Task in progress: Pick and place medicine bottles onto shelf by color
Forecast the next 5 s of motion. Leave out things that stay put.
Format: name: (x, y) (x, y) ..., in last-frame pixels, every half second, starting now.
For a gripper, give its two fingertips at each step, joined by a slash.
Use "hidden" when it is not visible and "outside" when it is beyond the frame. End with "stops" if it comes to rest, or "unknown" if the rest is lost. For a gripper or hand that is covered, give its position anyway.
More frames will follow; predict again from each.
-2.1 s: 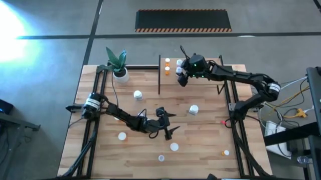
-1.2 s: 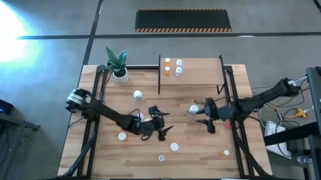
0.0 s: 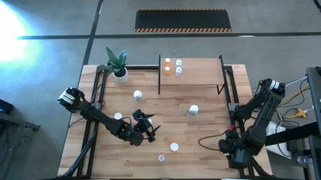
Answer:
small orange pill bottle with white cap: hidden hidden hidden (197, 133) (187, 123) (184, 125) (182, 123) (178, 120) (176, 118) hidden (179, 118)
robot's left gripper: (155, 115)/(160, 125) (155, 115)/(160, 125) (156, 115)/(162, 125) (181, 124)/(183, 136) (184, 118)/(186, 127) (184, 119)/(185, 125) (184, 120)/(185, 123) (181, 118)/(181, 121) stops
robot's right gripper: (227, 157)/(226, 149) (229, 157)/(227, 149) (223, 154)/(222, 151) (196, 132)/(197, 129) (189, 125)/(190, 122) (186, 126)/(187, 122) (186, 126)/(186, 121) (190, 124)/(191, 115) (183, 121)/(184, 114) (177, 118)/(177, 118) (177, 117)/(177, 117)

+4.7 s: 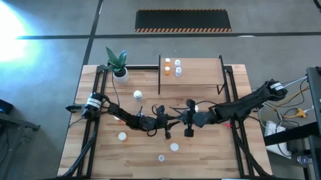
small orange pill bottle with white cap: hidden (179, 118) (178, 117) (178, 117) (179, 120) (184, 129) (189, 138) hidden hidden hidden hidden
robot's left gripper: (179, 118)/(180, 120) (179, 118)/(179, 120) (177, 116)/(178, 119) (177, 117)/(178, 119) (177, 116)/(178, 119) (171, 112)/(174, 120) (166, 113)/(170, 122) stops
robot's right gripper: (176, 117)/(176, 117) (177, 119)/(177, 119) (184, 116)/(185, 115) (178, 120)/(178, 114) (177, 118)/(178, 115) (178, 117)/(178, 114) (175, 96)/(175, 95) (193, 126)/(193, 122) (199, 140)/(195, 135) (194, 144)/(189, 142) (192, 141)/(192, 140)

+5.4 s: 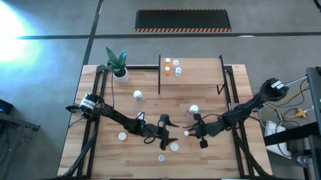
robot's left gripper: (179, 127)/(178, 139) (183, 123)/(184, 132) (181, 123)/(182, 132) (181, 123)/(181, 132) (181, 125)/(181, 134) (181, 124)/(182, 133) (183, 122)/(184, 133) (184, 123)/(185, 132) (185, 125)/(185, 133) (186, 123)/(186, 131) (186, 126)/(186, 130)
robot's right gripper: (186, 134)/(186, 132) (187, 131)/(187, 129) (180, 131)/(180, 130) (180, 131)/(180, 128) (184, 132)/(184, 125) (193, 135)/(192, 130) (192, 136)/(191, 132) (192, 137)/(192, 133) stops

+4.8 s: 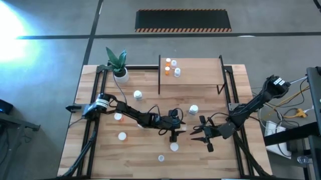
small orange pill bottle with white cap: (184, 129) (184, 128) (181, 120) (171, 89) (167, 76) stops
robot's left gripper: (186, 125)/(186, 131) (186, 126)/(186, 130) (183, 118)/(183, 122) (171, 79)/(173, 81) (165, 72)/(168, 75) (166, 72)/(169, 75) (165, 72)/(169, 76) (160, 68)/(166, 75) (152, 103)/(154, 113) (123, 117)/(128, 125) (138, 123)/(143, 131)

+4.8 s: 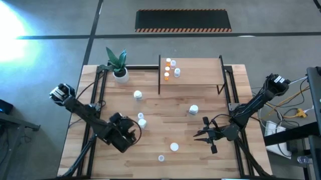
large white medicine bottle: (194, 110) (194, 110) (194, 110) (194, 110) (194, 110) (194, 110) (194, 110) (192, 110) (182, 106) (170, 104) (159, 105)
white medicine bottle with blue label: (142, 123) (142, 123) hidden hidden hidden (128, 120) (128, 120) (128, 120) (128, 120) hidden hidden
robot's left gripper: (130, 122)/(135, 129) (139, 118)/(144, 125) (140, 117)/(145, 123) (140, 118)/(145, 125) (148, 111)/(153, 118) (162, 115)/(166, 123) (163, 116)/(166, 124) (163, 116)/(167, 124) (163, 116)/(167, 124) (162, 116)/(166, 124) (158, 112)/(161, 121)
robot's right gripper: (194, 140)/(194, 137) (194, 140)/(194, 137) (194, 139)/(193, 137) (194, 139)/(193, 137) (197, 128)/(197, 126) (201, 114)/(203, 108) (194, 113)/(197, 106) (193, 111)/(195, 106) (191, 106)/(192, 102) (191, 91)/(191, 90) (191, 114)/(191, 110)

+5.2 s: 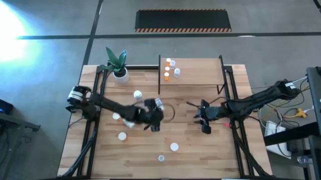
large white medicine bottle: (159, 105) (160, 105) (166, 113) (169, 117) (171, 121) (174, 123) (181, 130) (176, 138) (176, 137) (177, 135) (178, 134)
robot's left gripper: (160, 108)/(162, 117) (158, 99)/(160, 103) (166, 109)/(166, 109) (175, 120)/(175, 120) (167, 112)/(167, 112) (173, 116)/(173, 116) (175, 119)/(175, 119) (170, 119)/(170, 119) (168, 137)/(168, 137) (169, 142)/(169, 142) (170, 128)/(170, 128)
robot's right gripper: (193, 122)/(193, 118) (196, 129)/(196, 127) (197, 132)/(197, 130) (192, 132)/(192, 129) (180, 129)/(178, 124) (177, 127)/(174, 122) (179, 122)/(180, 116) (192, 133)/(190, 127) (185, 142)/(183, 133) (189, 123)/(191, 116) (189, 141)/(188, 136)

